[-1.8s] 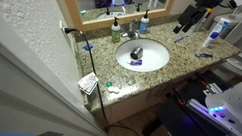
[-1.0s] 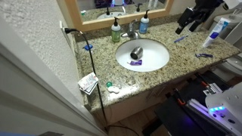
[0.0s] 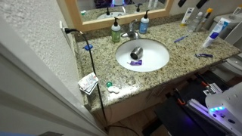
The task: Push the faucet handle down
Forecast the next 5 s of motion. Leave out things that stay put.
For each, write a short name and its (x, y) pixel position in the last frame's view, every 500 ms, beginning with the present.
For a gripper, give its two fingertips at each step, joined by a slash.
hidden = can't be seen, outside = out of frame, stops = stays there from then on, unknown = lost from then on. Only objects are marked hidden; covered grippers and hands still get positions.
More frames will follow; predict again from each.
gripper: (197, 6)/(180, 5) outside (173, 3)/(159, 5) (169, 7)/(155, 11) (157, 14)/(146, 19) (154, 16)/(143, 21) (146, 17)/(135, 20) (142, 21)/(132, 23) (139, 23)/(131, 24) (139, 24)/(137, 24) (142, 25)/(139, 26)

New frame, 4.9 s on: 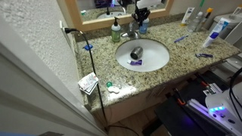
gripper: (141, 26)/(140, 26) (146, 19)/(139, 21) (147, 17)/(137, 19) (142, 19)/(132, 21) (140, 21)/(133, 23) (138, 24)/(135, 24) (140, 26)/(137, 27) (142, 35)/(139, 36) (146, 37)/(144, 38) (156, 17)/(149, 19) (162, 8)/(151, 10)

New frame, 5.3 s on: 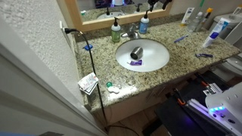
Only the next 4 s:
gripper: (163, 9)/(151, 11) (162, 10)/(150, 12) (163, 11)/(152, 13) (163, 11)/(152, 13) (161, 12)/(150, 14) (155, 17)/(144, 19) (150, 23)/(140, 24) (148, 24)/(137, 25) (150, 25)/(139, 27)

